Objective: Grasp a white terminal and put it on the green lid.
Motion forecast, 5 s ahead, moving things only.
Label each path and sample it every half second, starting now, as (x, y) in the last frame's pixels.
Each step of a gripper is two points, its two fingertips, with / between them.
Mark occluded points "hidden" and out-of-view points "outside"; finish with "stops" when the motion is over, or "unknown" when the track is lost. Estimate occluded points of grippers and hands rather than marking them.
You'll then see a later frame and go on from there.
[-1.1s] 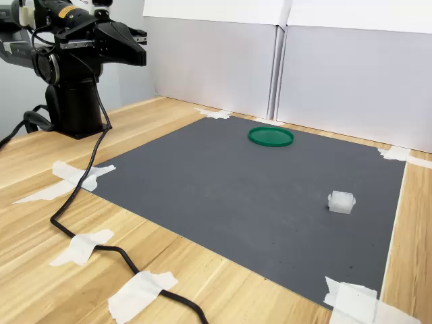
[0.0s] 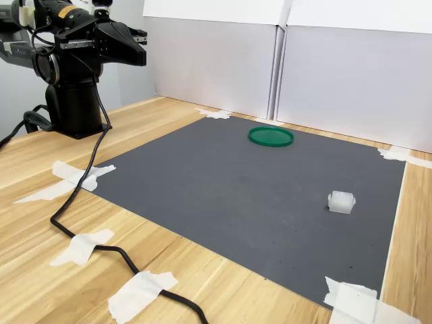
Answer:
black robot gripper: (144, 59)/(146, 58) (145, 56)/(148, 55) (146, 53)/(150, 52) (148, 50)/(152, 49) (179, 67)/(184, 65) (225, 82)/(229, 80) (259, 117)/(261, 115) (321, 152)/(322, 149) (338, 198)/(343, 186) (336, 214)/(346, 192) (341, 210)/(346, 198)

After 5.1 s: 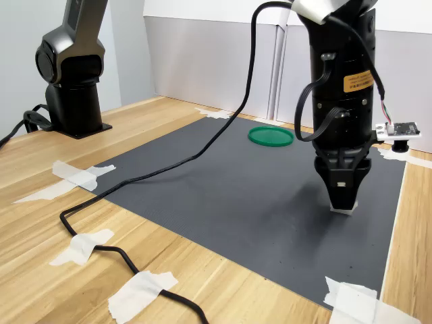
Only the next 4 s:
white terminal block: (344, 204) (338, 183) (321, 131) (284, 100) (273, 117) (270, 126) stops
black robot gripper: (342, 208)/(346, 198) (336, 186)/(340, 178) (319, 131)/(323, 126) (285, 101)/(283, 98) (276, 118)/(271, 115) (281, 113)/(272, 108) (274, 71)/(265, 67) (216, 34)/(215, 33) (155, 57)/(159, 53)

